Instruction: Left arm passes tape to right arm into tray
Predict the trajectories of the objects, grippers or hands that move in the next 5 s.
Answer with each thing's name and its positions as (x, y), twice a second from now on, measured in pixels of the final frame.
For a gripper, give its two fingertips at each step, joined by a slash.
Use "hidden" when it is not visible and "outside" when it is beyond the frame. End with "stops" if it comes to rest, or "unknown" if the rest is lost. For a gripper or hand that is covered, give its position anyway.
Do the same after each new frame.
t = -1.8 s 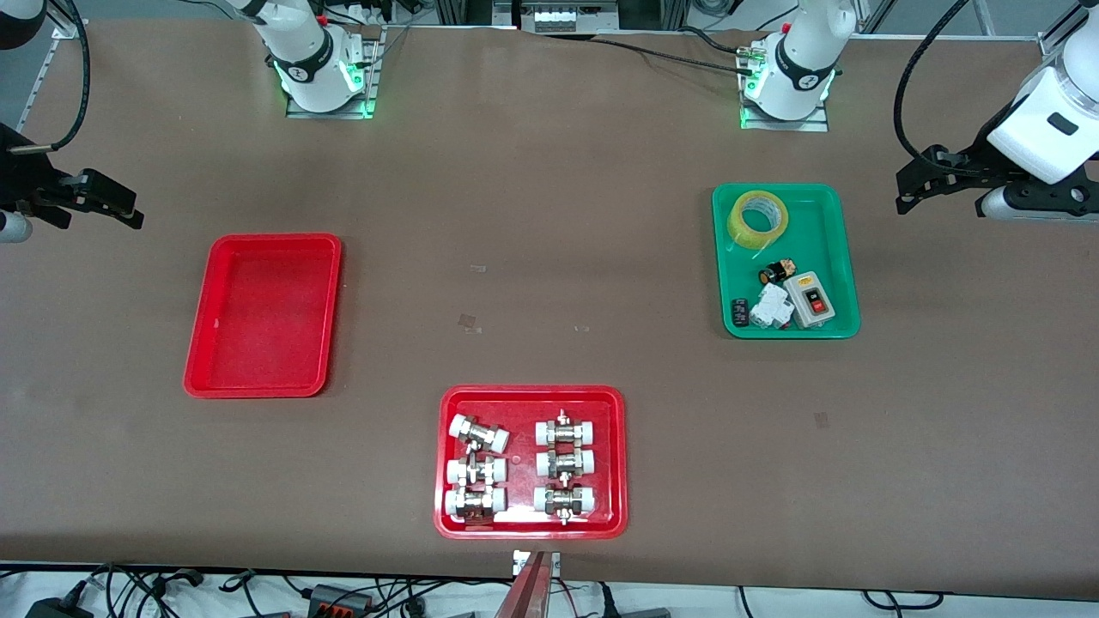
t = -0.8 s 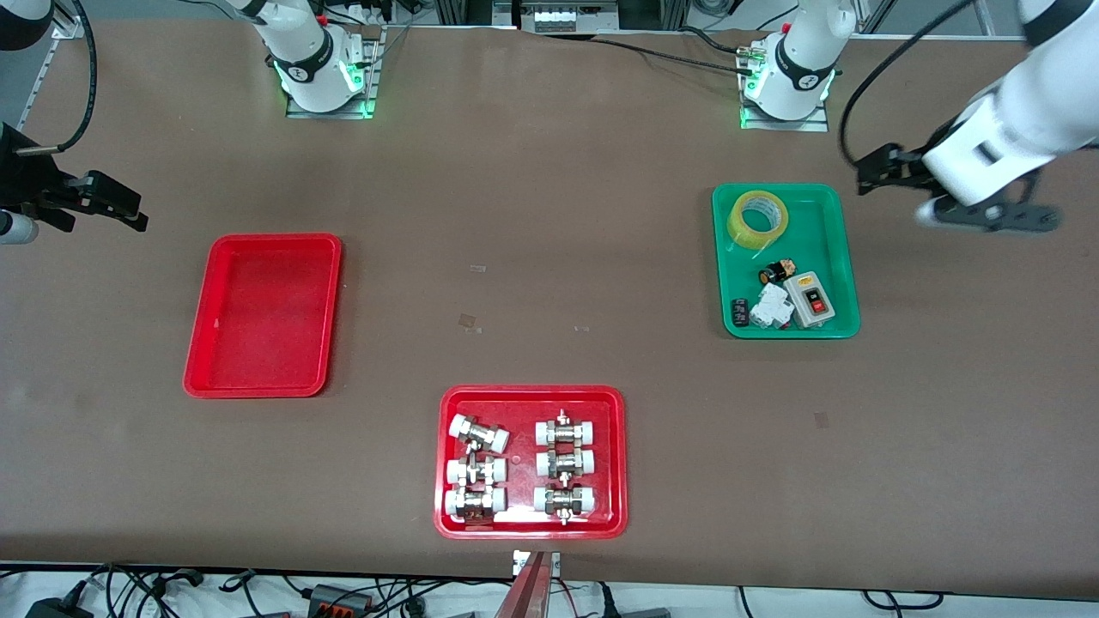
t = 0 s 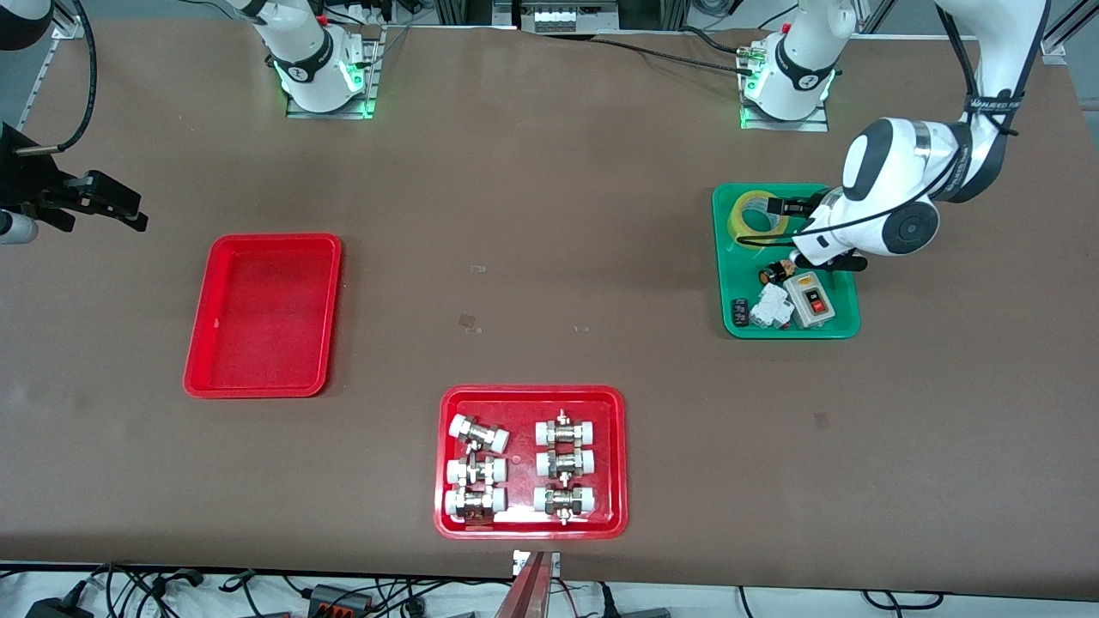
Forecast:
yellow tape roll: (757, 220) (757, 220) (757, 220) (757, 220) (762, 222) (683, 203) (576, 176) (527, 177) (507, 189) (517, 190) (524, 191)
robot's left gripper: (775, 204)/(820, 206) (770, 212)/(811, 211) (770, 211)/(793, 211) (776, 211)/(785, 211) (782, 214)/(791, 214) (748, 207)/(758, 208) (612, 166)/(622, 167) (535, 168)/(545, 169) (534, 175)/(543, 176) (543, 179)/(553, 179) (547, 178)/(557, 178)
robot's right gripper: (78, 229)/(144, 229) (78, 229)/(144, 229) (78, 229)/(143, 229) (77, 229)/(142, 229) (77, 229)/(142, 229) (77, 229)/(142, 229) (91, 224)/(156, 222) (214, 228)/(266, 216) (375, 217)/(420, 192) (440, 219)/(485, 194) (464, 217)/(506, 193)

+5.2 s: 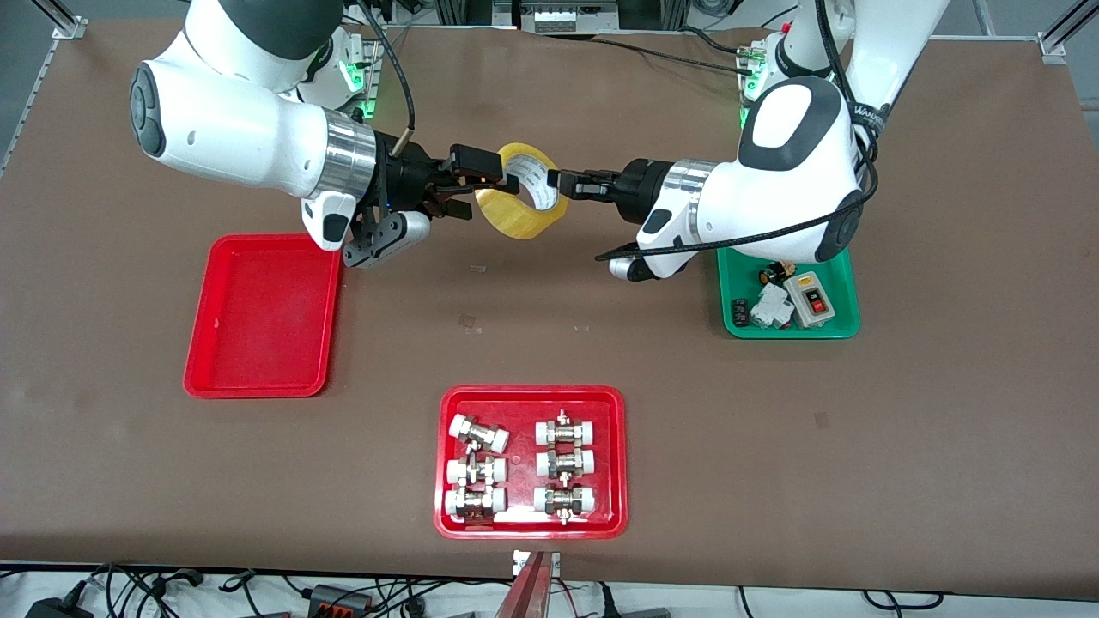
yellow tape roll: (524, 191) (524, 191) (524, 191) (524, 192) (486, 230) (366, 294) (279, 320) (269, 315) stops
robot's left gripper: (547, 178)/(557, 177) (548, 177)/(557, 177) (548, 178)/(557, 177) (553, 176)/(571, 176) (670, 194)/(723, 196) (806, 243)/(864, 248) (885, 208)/(954, 217) (900, 183)/(972, 192) (915, 186)/(988, 193) (913, 199)/(985, 199) (913, 200)/(986, 200)
robot's right gripper: (470, 212)/(514, 187) (480, 208)/(522, 184) (494, 204)/(519, 190) (495, 205)/(520, 190) (482, 224)/(506, 211) (337, 307)/(353, 309) (255, 323)/(263, 326) (259, 317)/(264, 317) (262, 315)/(269, 315) (257, 313)/(271, 310) (207, 324)/(240, 315)

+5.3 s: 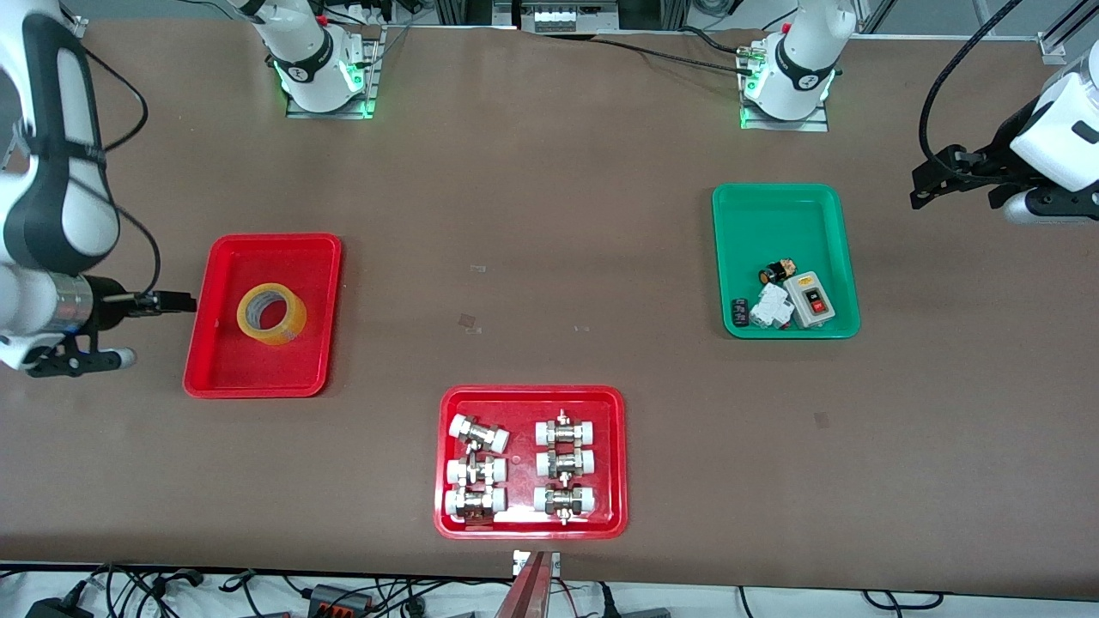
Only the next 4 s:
robot's right gripper: (143, 312)/(194, 307) (68, 287)/(136, 286) (61, 289)/(126, 290) (36, 282)/(106, 285) (59, 252)/(127, 255) (73, 237)/(140, 239) stops

